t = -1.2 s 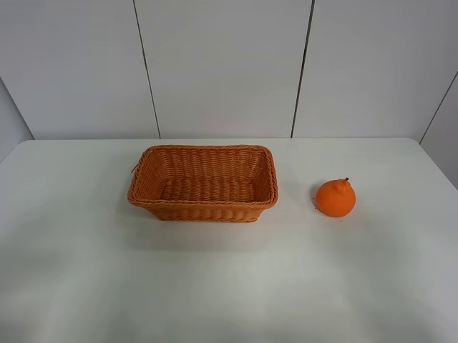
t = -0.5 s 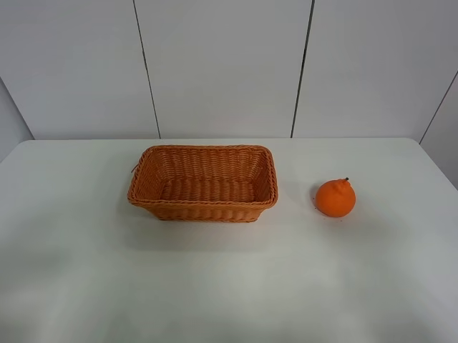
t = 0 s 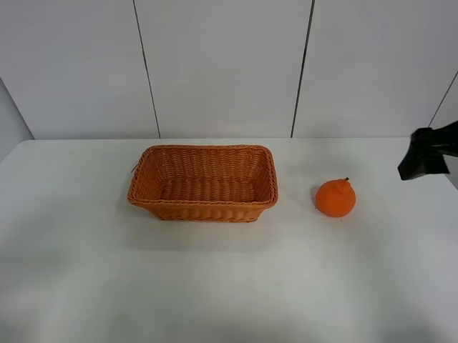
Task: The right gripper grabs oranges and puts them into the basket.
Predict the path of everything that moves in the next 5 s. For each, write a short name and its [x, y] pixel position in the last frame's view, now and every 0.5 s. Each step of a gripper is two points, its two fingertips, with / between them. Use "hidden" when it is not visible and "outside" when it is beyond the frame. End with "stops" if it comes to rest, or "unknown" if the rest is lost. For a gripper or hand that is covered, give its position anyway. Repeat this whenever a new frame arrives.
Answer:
orange with stem: [336, 198] [336, 198] [336, 198] [334, 199] [333, 200] [339, 188] [338, 137] [269, 121] [213, 156] [205, 181] [208, 183]
black right gripper: [402, 179]/[457, 176] [364, 181]/[414, 177] [325, 183]/[369, 178] [323, 193]/[364, 189] [321, 203]/[359, 200] [336, 193]/[357, 184] [336, 142]/[355, 131] [268, 125]/[286, 112] [213, 158]/[227, 147] [193, 180]/[223, 165] [196, 153]/[235, 137]

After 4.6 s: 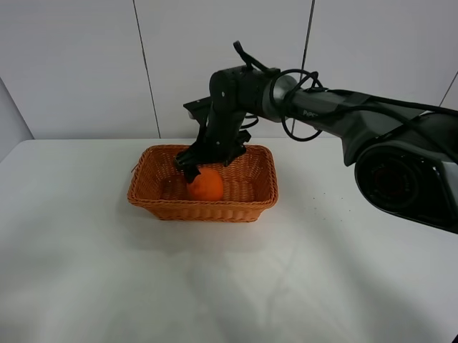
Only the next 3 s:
black right gripper: [190, 182]/[225, 166] [198, 141]/[239, 126] [282, 116]/[323, 110] [329, 107]/[372, 104] [362, 118]/[417, 114] [418, 222]/[450, 218] outside

